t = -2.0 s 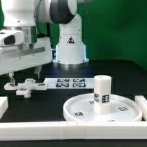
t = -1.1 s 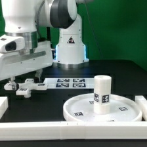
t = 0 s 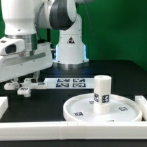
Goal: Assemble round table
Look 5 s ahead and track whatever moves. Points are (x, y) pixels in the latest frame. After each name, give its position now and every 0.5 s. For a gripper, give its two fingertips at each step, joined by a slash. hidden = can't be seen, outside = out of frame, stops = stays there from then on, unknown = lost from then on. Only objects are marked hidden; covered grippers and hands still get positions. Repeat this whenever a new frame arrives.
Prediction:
white cross-shaped table base: (26, 87) (32, 82) (71, 66) (67, 70) (83, 64) (95, 59) (103, 63) (107, 65) (103, 67) (101, 70) (100, 72)
white cylindrical table leg: (102, 95) (102, 95) (102, 95) (102, 95) (102, 95) (102, 95) (102, 95) (102, 95) (101, 95) (100, 94) (100, 94)
gripper: (20, 89)/(31, 85) (28, 83)/(40, 79) (61, 68)/(74, 65) (57, 74)/(70, 71) (73, 65)/(86, 62) (86, 60)/(100, 58) (102, 64)/(116, 61) (100, 66)/(114, 63) (94, 68)/(108, 65) (94, 72)/(108, 69) (94, 75)/(107, 72)

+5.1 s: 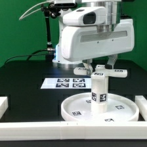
white cross-shaped table base: (100, 73) (100, 73) (101, 73) (101, 73) (101, 73) (102, 73) (103, 74) stops
gripper: (94, 75)/(107, 72) (93, 75)/(107, 72) (93, 75)/(107, 72) (91, 74)/(109, 73) (93, 74)/(111, 74) (96, 73)/(110, 75) (99, 72)/(107, 76) (102, 72)/(106, 77) (101, 64)/(111, 68) (99, 63)/(117, 65) (97, 65)/(125, 64)

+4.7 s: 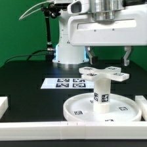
white cross-shaped table base: (104, 74) (104, 74) (104, 74) (104, 74) (104, 74) (104, 74) (104, 74) (104, 74) (103, 74) (103, 74) (101, 74)
gripper: (98, 64)/(121, 65) (97, 65)/(124, 64) (97, 68)/(122, 64) (100, 70)/(117, 64) (109, 70)/(113, 63) (109, 70)/(106, 63) (108, 72)/(100, 65) (103, 75)/(98, 67) (106, 76)/(101, 68) (102, 78)/(98, 70) (101, 77)/(99, 71)

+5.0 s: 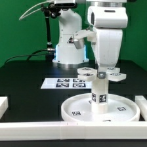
white cross-shaped table base: (101, 74) (99, 74) (97, 74) (97, 75) (96, 75) (96, 75) (97, 75) (98, 75) (100, 75) (103, 75) (104, 75)
white cylindrical table leg: (100, 95) (97, 95) (97, 95) (96, 95) (95, 95) (95, 95) (96, 95) (97, 95) (100, 95) (102, 95) (102, 95)
white round tabletop: (100, 110) (98, 110) (98, 110) (96, 110) (95, 110) (95, 110) (96, 110) (98, 110) (100, 110) (102, 109) (102, 110)
gripper: (101, 77)/(99, 71) (98, 77)/(97, 71) (95, 77)/(100, 71) (90, 76)/(102, 72) (89, 75)/(105, 73) (87, 75)/(105, 74) (88, 74)/(106, 75) (90, 74)/(106, 75) (95, 73)/(106, 76) (100, 73)/(107, 76) (101, 73)/(107, 77)

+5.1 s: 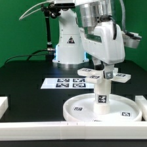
gripper: (100, 72)/(108, 77) (99, 66)/(116, 70) (95, 70)/(121, 70) (96, 71)/(124, 69) (98, 72)/(123, 68) (102, 73)/(116, 67) (105, 73)/(111, 67) (107, 74)/(104, 67) (107, 76)/(99, 69) (106, 77)/(99, 70) (105, 80)/(98, 72)

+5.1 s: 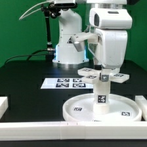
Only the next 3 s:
white cross-shaped table base: (103, 75) (101, 75) (98, 75) (98, 76) (97, 76) (98, 76) (99, 76)
white cylindrical table leg: (102, 95) (99, 95) (98, 95) stops
white round tabletop: (102, 110) (100, 110) (99, 110) stops
gripper: (104, 80)/(98, 72) (102, 79)/(98, 73) (97, 78)/(100, 73) (93, 78)/(103, 74) (89, 77)/(104, 74) (88, 77)/(108, 75) (86, 68)/(112, 66)

